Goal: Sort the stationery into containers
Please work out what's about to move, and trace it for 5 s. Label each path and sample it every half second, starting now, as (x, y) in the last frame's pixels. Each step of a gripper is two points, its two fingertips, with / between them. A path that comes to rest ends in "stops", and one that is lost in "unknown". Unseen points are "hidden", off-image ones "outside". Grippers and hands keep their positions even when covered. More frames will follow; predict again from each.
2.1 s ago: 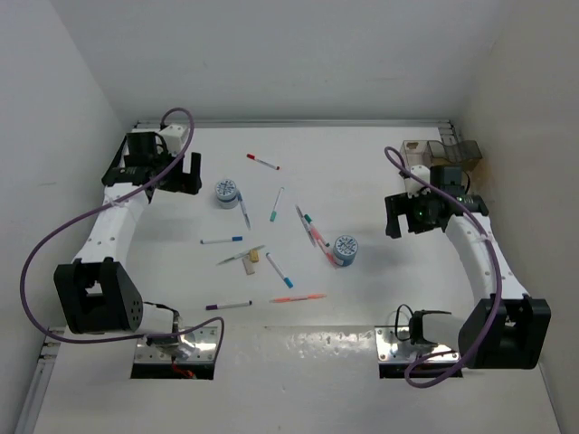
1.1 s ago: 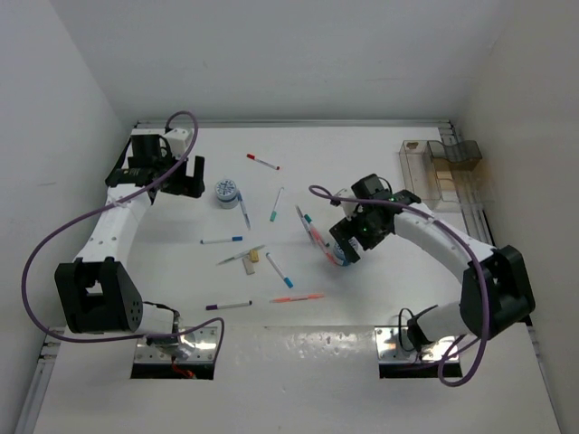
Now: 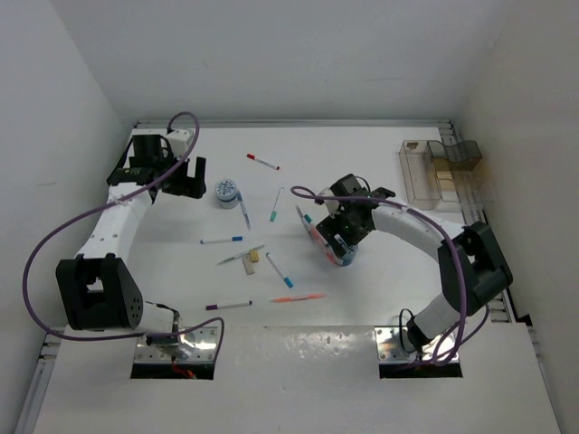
round blue patterned jar: (345, 250) (353, 240) (392, 185) (428, 154) (446, 140) (443, 146) stops
robot's left gripper: (176, 182)/(205, 189) (177, 183)/(206, 190) (180, 183)/(208, 190) (187, 179)/(214, 186) (191, 182)/(217, 188) (191, 180)/(217, 186) (192, 184)/(218, 189) (191, 184)/(216, 188) (169, 184)/(193, 183) (159, 188)/(183, 186) (155, 191)/(178, 189)
robot's right gripper: (338, 253)/(357, 236) (341, 251)/(356, 239) (382, 192)/(401, 185) (438, 139)/(459, 137) (440, 132)/(460, 130) (437, 143)/(456, 142) (433, 147)/(452, 145) (429, 143)/(454, 141) (300, 145)/(320, 131) (237, 189)/(257, 172) (219, 202)/(239, 185)

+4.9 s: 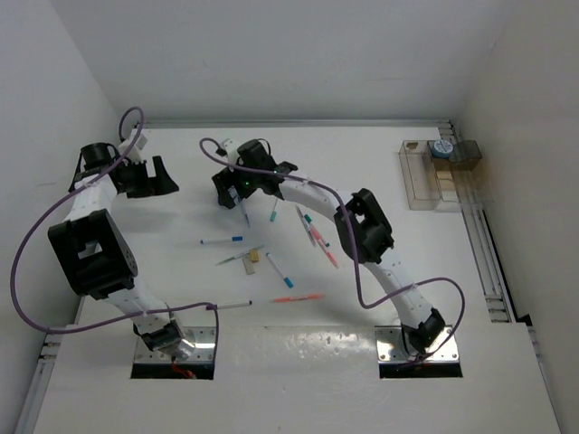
round blue patterned jar: (226, 193) (226, 193) (226, 194) (227, 195) (276, 180) (402, 131) (457, 146) (459, 145) (461, 145) (463, 143) hidden
light blue pen: (243, 210) (243, 210) (243, 210) (243, 210) (261, 209) (274, 212) stops
robot's left gripper: (155, 191)/(178, 188) (156, 193)/(179, 191) (156, 192)/(179, 191) (156, 192)/(178, 191) (155, 191)/(178, 190) (160, 181)/(184, 182) (164, 173)/(189, 175) (168, 178)/(192, 179) (175, 183)/(197, 183) (177, 185)/(200, 185) (179, 188)/(201, 187)
robot's right gripper: (221, 201)/(241, 184) (218, 200)/(239, 184) (213, 194)/(232, 179) (216, 196)/(230, 184) (263, 174)/(280, 165) (406, 125)/(427, 126) (454, 135)/(475, 140) (461, 135)/(479, 145) (461, 135)/(476, 149) (470, 125)/(484, 139) (466, 131)/(480, 143)

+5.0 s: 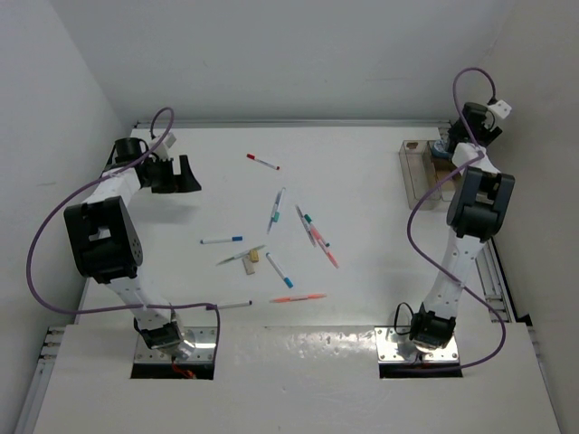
robot's left gripper: (179, 188)/(201, 187) (180, 190)/(202, 189) (180, 191)/(202, 190) (180, 192)/(202, 191) (180, 192)/(202, 191) (181, 194)/(203, 193) (182, 195)/(203, 193) (182, 195)/(204, 193) (182, 195)/(204, 193) (179, 189)/(201, 189) (192, 186)/(207, 198)
robot's right gripper: (466, 131)/(480, 143) (466, 131)/(481, 143) (467, 132)/(484, 143) (466, 133)/(482, 144) (462, 132)/(478, 143) (463, 136)/(479, 146) (467, 143)/(483, 153) (465, 144)/(481, 155) (462, 139)/(485, 156) (443, 146)/(466, 159) (393, 158)/(406, 156)

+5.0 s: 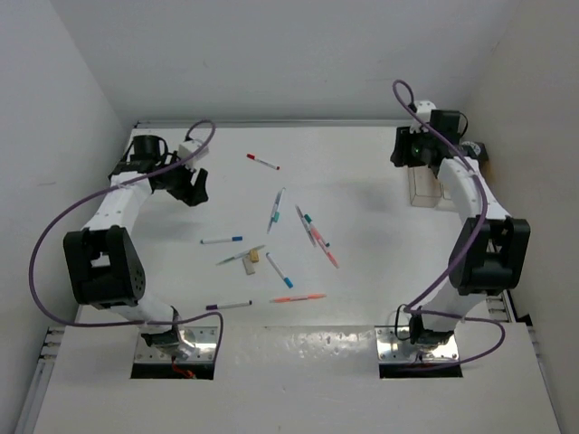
light blue pen: (274, 212) (274, 212) (274, 212) (274, 212) (272, 211) (267, 211) stops
pink pen: (324, 247) (324, 247) (324, 247) (324, 247) (336, 236) (376, 197) (416, 158) (424, 169) (422, 184) hidden hidden
grey-purple pen: (306, 226) (306, 226) (306, 226) (305, 226) (301, 227) (287, 228) (274, 230) stops
robot's left gripper: (192, 187)/(207, 198) (195, 189)/(213, 204) (194, 192)/(214, 206) (191, 191)/(212, 205) (189, 191)/(211, 205) (188, 189)/(210, 203) (191, 186)/(214, 199) (192, 187)/(214, 199) (195, 188)/(217, 200) (238, 189)/(255, 198) (258, 199)/(267, 203)
robot's right gripper: (393, 158)/(406, 156) (341, 230)/(346, 226) (327, 249)/(330, 246) (327, 257)/(330, 254) (322, 249)/(323, 248) (325, 235)/(326, 234) (417, 160)/(417, 160) (421, 166)/(427, 167) (371, 172)/(378, 171) (330, 197)/(336, 197) (352, 202)/(358, 202)

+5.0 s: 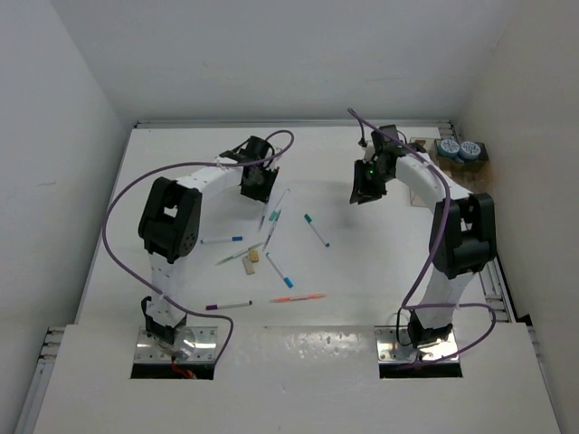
light blue pen: (264, 211) (264, 211) (261, 208) (255, 199) (276, 171) (304, 159) (389, 159) (422, 170) (420, 178) stops
robot's left gripper: (257, 199)/(267, 202) (260, 204)/(269, 208) (262, 204)/(266, 205) (255, 186)/(257, 186) (280, 158)/(281, 158) (277, 159)/(286, 156) (257, 165)/(283, 168) (252, 192)/(279, 202) (263, 207)/(275, 212) (267, 226)/(279, 231) (272, 231)/(279, 235)
robot's right gripper: (352, 202)/(358, 202) (352, 203)/(358, 204) (346, 201)/(352, 201) (310, 193)/(324, 195) (274, 178)/(287, 178) (281, 173)/(282, 173) (403, 161)/(405, 161) (423, 176)/(426, 176) (417, 175)/(432, 176) (409, 164)/(424, 165) (400, 172)/(414, 173)

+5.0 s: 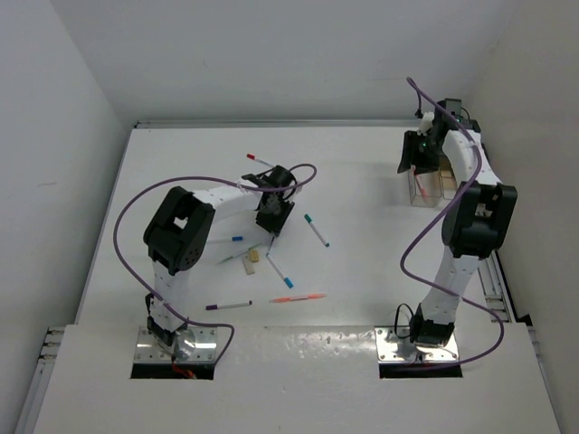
grey-purple pen: (274, 232) (280, 231) (300, 170) (311, 172) (368, 149) (428, 160) (424, 171) (423, 172) stops
robot's left gripper: (272, 231)/(279, 235) (281, 232)/(281, 232) (300, 171)/(301, 171) (313, 174)/(313, 174) (292, 171)/(310, 169) (251, 176)/(279, 184) (241, 198)/(263, 205) (247, 222)/(254, 228) (240, 244)/(245, 249) stops
robot's right gripper: (400, 172)/(414, 173) (381, 175)/(395, 176) (334, 156)/(349, 160) (309, 150)/(317, 153) (335, 146)/(336, 146) (432, 137)/(434, 136) (426, 153)/(428, 153) (411, 158)/(430, 156) (397, 145)/(416, 145) (393, 159)/(411, 159) (390, 161)/(409, 161)

